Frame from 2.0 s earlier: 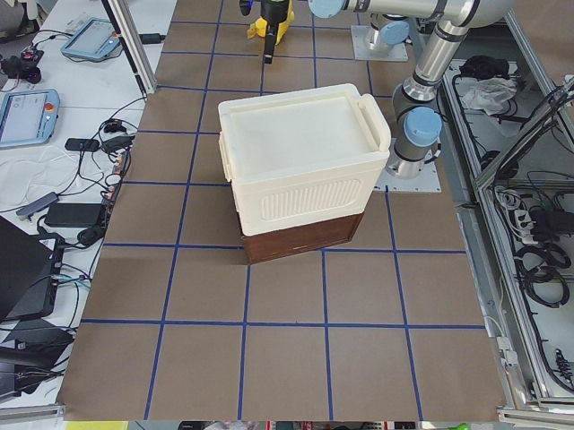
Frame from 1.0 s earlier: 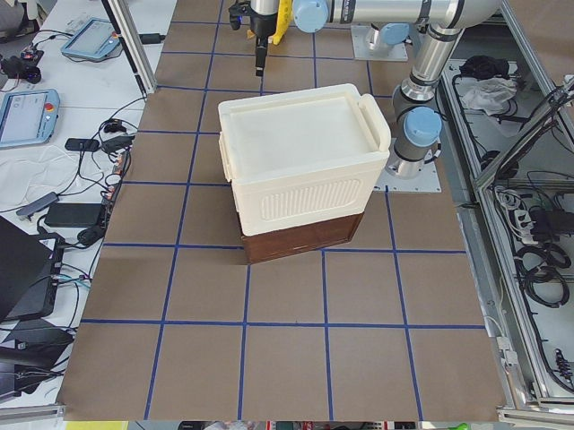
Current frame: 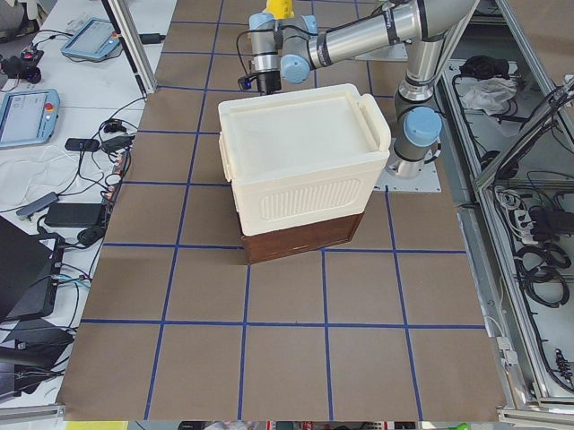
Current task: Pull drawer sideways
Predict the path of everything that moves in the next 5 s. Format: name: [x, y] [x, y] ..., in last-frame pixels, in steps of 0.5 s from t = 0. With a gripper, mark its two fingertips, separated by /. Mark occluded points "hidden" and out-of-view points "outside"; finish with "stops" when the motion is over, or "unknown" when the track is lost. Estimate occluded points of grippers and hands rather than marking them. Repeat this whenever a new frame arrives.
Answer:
black robot gripper: [265, 127]/[265, 121] [265, 133]/[265, 127] [266, 140]/[266, 133] [267, 146]/[267, 140] [267, 150]/[267, 144] stops

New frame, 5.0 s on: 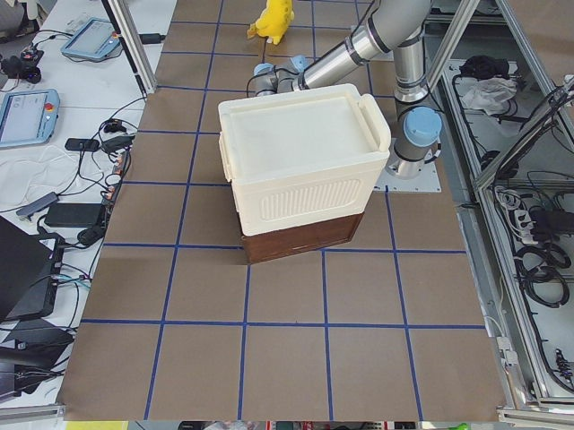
black robot gripper: [267, 155]/[267, 149] [268, 155]/[268, 148] [269, 154]/[269, 148] [269, 154]/[269, 148] [269, 154]/[269, 148] [269, 153]/[269, 148] [269, 153]/[269, 147] [268, 152]/[268, 146] [267, 151]/[267, 145] [269, 147]/[269, 142] [271, 143]/[271, 138]

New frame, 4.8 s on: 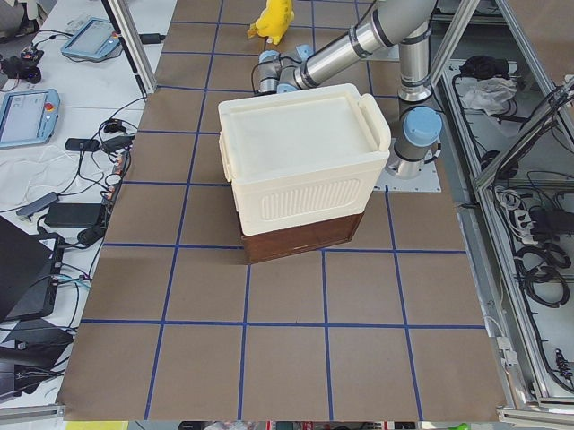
black robot gripper: [271, 145]/[271, 140] [271, 141]/[271, 136] [272, 138]/[272, 132] [271, 136]/[271, 131] [270, 134]/[270, 129] [270, 134]/[270, 128] [270, 134]/[270, 128] [269, 128]/[269, 122] [268, 115]/[268, 108] [267, 101]/[267, 95] [268, 86]/[268, 80]

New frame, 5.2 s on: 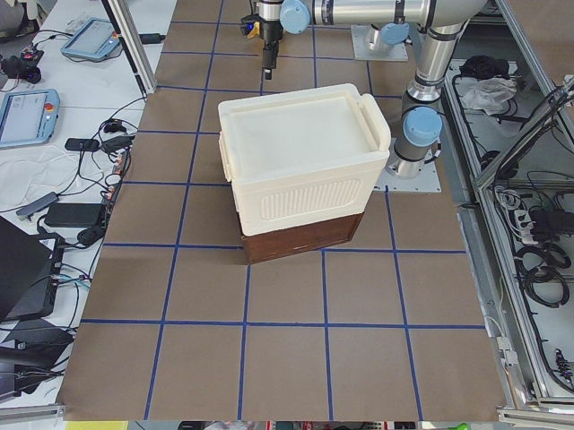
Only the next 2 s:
black robot gripper: [268, 80]/[268, 74] [278, 63]/[279, 59] [278, 63]/[279, 58] [277, 65]/[277, 60] [275, 66]/[275, 62]

